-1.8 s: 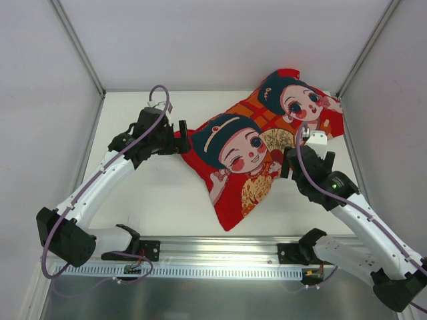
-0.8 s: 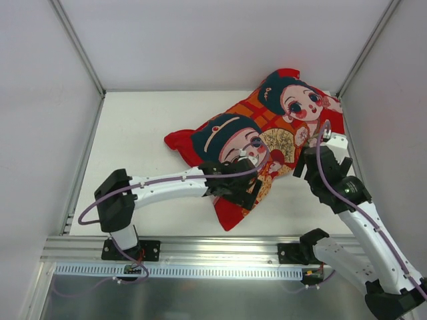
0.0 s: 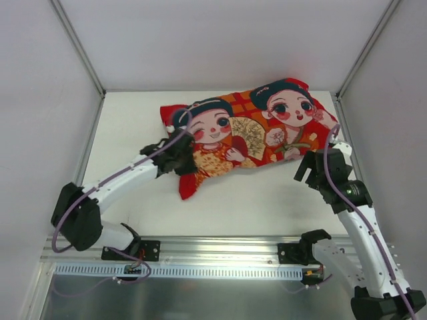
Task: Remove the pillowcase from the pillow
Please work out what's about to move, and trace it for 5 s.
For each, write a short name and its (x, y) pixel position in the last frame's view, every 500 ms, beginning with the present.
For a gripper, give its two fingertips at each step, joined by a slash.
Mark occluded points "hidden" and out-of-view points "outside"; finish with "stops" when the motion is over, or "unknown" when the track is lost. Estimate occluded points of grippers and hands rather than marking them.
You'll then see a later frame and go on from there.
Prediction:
red and pink printed pillowcase: (244, 131) (228, 137) (227, 137) (222, 133) (216, 133) (213, 133) (214, 132) (219, 137) (214, 172) (219, 164) (227, 137)
robot's left gripper: (197, 172)/(198, 172) (164, 167)/(165, 166) (159, 166)/(160, 165) (148, 136)/(149, 135) (145, 136)/(146, 135) (145, 137)/(146, 136) (145, 138)/(146, 137) (141, 126)/(142, 126) (112, 110)/(113, 109) (142, 93)/(145, 91) (139, 100)/(160, 88)
robot's right gripper: (301, 173)/(326, 182) (297, 163)/(318, 174) (299, 166)/(299, 166) (330, 131)/(330, 131) (288, 158)/(306, 168) (285, 154)/(301, 163) (292, 151)/(292, 151) (315, 134)/(315, 134) (324, 143)/(324, 143) (312, 134)/(313, 134) (296, 155)/(315, 167)

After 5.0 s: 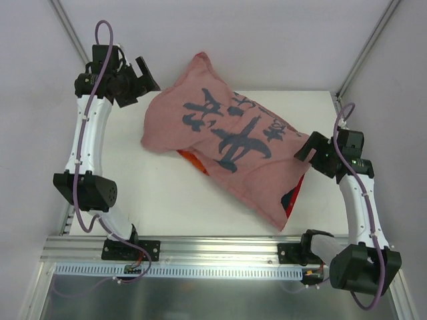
red and pink printed pillowcase: (227, 137) (229, 137) (229, 137) (228, 136) (227, 135) (223, 131) (219, 128) stops
robot's left gripper: (139, 100)/(160, 88) (186, 130)/(208, 129) (202, 139)/(223, 141) (199, 145)/(220, 148) (200, 148)/(221, 151) (205, 151)/(226, 155) (239, 168)/(257, 175) (248, 167)/(267, 173) (259, 173)/(259, 173) (248, 172)/(249, 172) (249, 173)/(250, 173)
robot's right gripper: (296, 155)/(315, 167) (291, 167)/(292, 169) (284, 166)/(298, 177) (284, 173)/(285, 173) (284, 167)/(284, 167) (262, 149)/(262, 149) (255, 148)/(255, 148) (258, 147)/(258, 147) (260, 148)/(271, 156) (278, 170)/(293, 181) (263, 173)/(275, 185)

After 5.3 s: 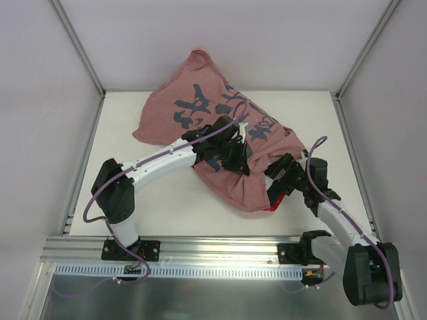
red and pink printed pillowcase: (218, 128) (220, 127) (234, 129) (232, 128) (229, 129) (226, 132) (225, 134) (220, 130) (211, 127) stops
white pillow: (224, 135) (228, 135) (245, 139) (244, 137) (242, 137) (240, 143) (239, 149) (233, 144) (224, 135) (224, 134) (222, 131)
robot's left gripper: (248, 174)/(249, 174) (237, 171)/(238, 171) (220, 151)/(221, 151) (212, 156)/(231, 159) (227, 140)/(249, 149) (257, 136)/(258, 136) (238, 125)/(239, 125) (200, 135)/(222, 138) (232, 159)/(252, 180) (243, 156)/(258, 177) (231, 155)/(232, 156)
robot's right gripper: (259, 169)/(270, 181) (270, 156)/(270, 157) (281, 155)/(281, 155) (279, 146)/(280, 146) (278, 151)/(278, 151) (275, 163)/(275, 163) (269, 179)/(269, 179) (262, 167)/(262, 167) (256, 154)/(256, 154) (257, 154)/(257, 154) (263, 150)/(277, 155)

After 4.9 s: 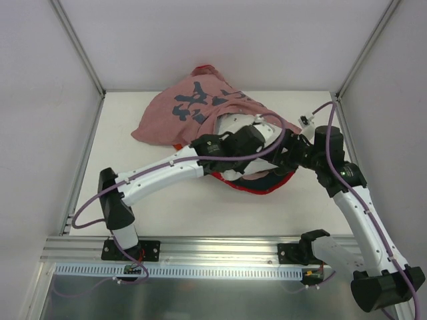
red and pink printed pillowcase: (211, 127) (208, 126) (207, 127) (207, 127) (196, 126) (186, 124) (187, 125) (188, 125) (190, 127) (195, 131) (199, 133)
white pillow: (223, 131) (219, 129) (219, 130) (219, 131) (211, 132) (207, 135) (209, 135) (211, 135) (218, 138) (226, 143) (228, 145)
robot's left gripper: (241, 158)/(242, 160) (225, 157)/(227, 158) (222, 159)/(223, 160) (219, 160)/(221, 161) (215, 160)/(217, 161) (208, 164)/(209, 165) (210, 160)/(211, 161) (228, 159)/(230, 159) (244, 157)/(246, 157) (230, 144)/(251, 150) (160, 160)/(182, 154)
robot's right gripper: (257, 154)/(269, 160) (276, 149)/(287, 157) (282, 147)/(293, 155) (288, 145)/(289, 146) (280, 139)/(281, 139) (280, 134)/(280, 134) (276, 133)/(276, 133) (271, 129)/(283, 139) (300, 154)/(319, 166) (285, 174)/(303, 186) (254, 188)/(273, 196)

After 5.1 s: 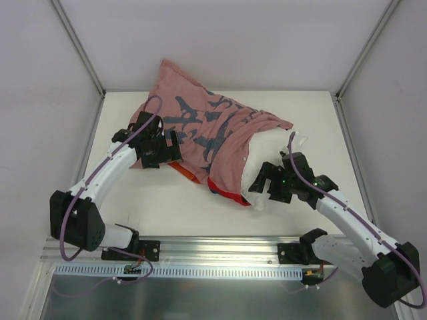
red and pink printed pillowcase: (199, 133) (204, 133) (221, 136) (241, 140) (240, 139) (229, 142) (211, 142) (198, 139) (201, 144) (204, 145) (201, 127)
white pillow: (228, 145) (232, 145) (249, 143) (268, 141) (266, 141) (255, 144) (245, 144) (243, 139) (245, 143) (237, 141) (247, 128)
robot's left gripper: (160, 166)/(182, 160) (173, 153)/(177, 152) (160, 136)/(161, 135) (140, 140)/(158, 132) (171, 168)/(183, 160) (150, 145)/(151, 144) (101, 135)/(101, 134) (62, 110)/(62, 109) (90, 110)/(91, 109) (116, 110)/(117, 109) (60, 89)/(61, 88)
robot's right gripper: (250, 189)/(269, 196) (265, 181)/(265, 181) (295, 172)/(296, 172) (323, 161)/(323, 161) (317, 163)/(317, 163) (317, 163)/(318, 163) (316, 145)/(316, 145) (340, 127)/(340, 128) (328, 129)/(329, 129) (316, 130)/(316, 130) (349, 113)/(350, 113)

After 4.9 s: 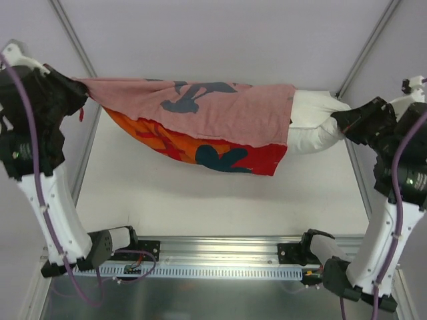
red and pink printed pillowcase: (204, 122) (192, 143) (194, 129) (197, 123) (197, 123) (196, 122) (202, 141) (202, 150) (199, 153) (189, 153) (185, 153)
white pillow: (248, 123) (243, 143) (237, 121) (234, 112) (234, 112) (233, 113) (251, 143) (256, 152) (254, 152) (239, 153) (235, 153)
robot's left gripper: (83, 84)/(84, 83) (58, 75)/(59, 74) (120, 113)/(135, 101) (147, 130)/(170, 123) (159, 142)/(182, 138) (171, 146)/(172, 146) (130, 135)/(131, 134) (119, 147)/(120, 146) (162, 115)/(187, 110) (235, 135)/(258, 143) (240, 147)/(255, 154)
robot's right gripper: (337, 114)/(337, 115) (346, 117)/(347, 117) (307, 130)/(323, 143) (302, 131)/(319, 143) (290, 118)/(308, 130) (282, 119)/(282, 119) (312, 143)/(312, 143) (325, 157)/(325, 157) (301, 145)/(320, 159) (283, 166)/(283, 166) (282, 168)/(282, 168)

